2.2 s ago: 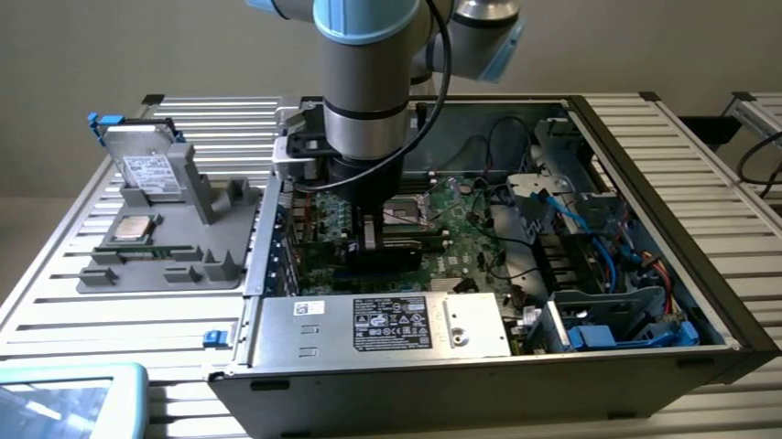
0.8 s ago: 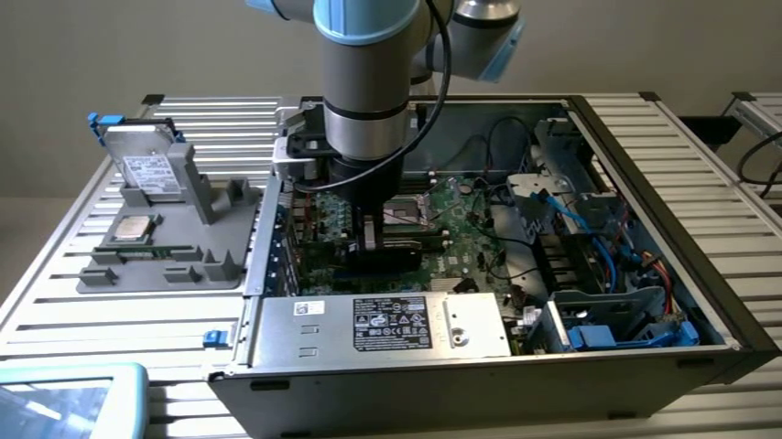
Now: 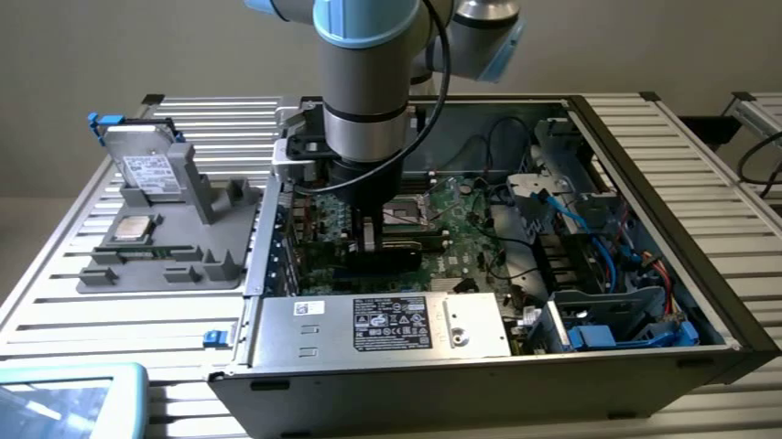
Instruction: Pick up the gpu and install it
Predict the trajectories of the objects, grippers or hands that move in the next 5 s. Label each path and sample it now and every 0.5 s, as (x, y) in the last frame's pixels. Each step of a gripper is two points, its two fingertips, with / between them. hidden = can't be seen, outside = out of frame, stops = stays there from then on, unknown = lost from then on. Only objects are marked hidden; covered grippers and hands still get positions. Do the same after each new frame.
gripper: (364, 254)/(365, 265) (364, 249)/(365, 267) (363, 240)/(365, 259) (363, 228)/(365, 247) (363, 216)/(365, 235) (363, 212)/(365, 231) (363, 212)/(365, 231) (363, 212)/(365, 231) (363, 212)/(365, 231) (364, 218)/(364, 226) (364, 221)/(364, 222)

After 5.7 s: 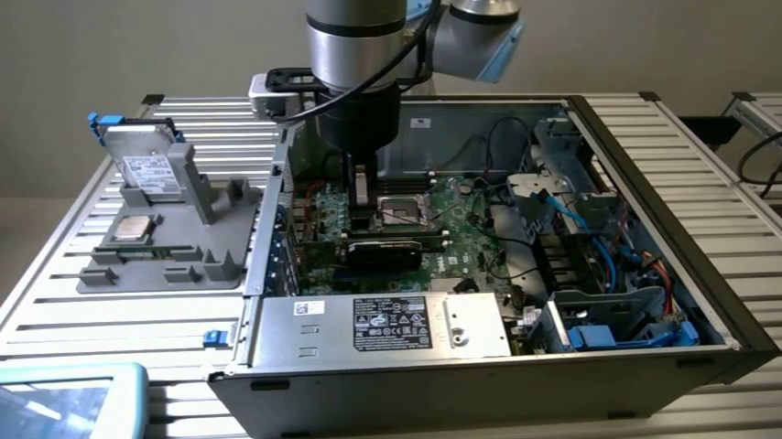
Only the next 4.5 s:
gripper: (359, 225)/(359, 226) (359, 230)/(359, 230) (356, 232)/(356, 233) (353, 235)/(353, 236) (352, 238)/(352, 239) stops

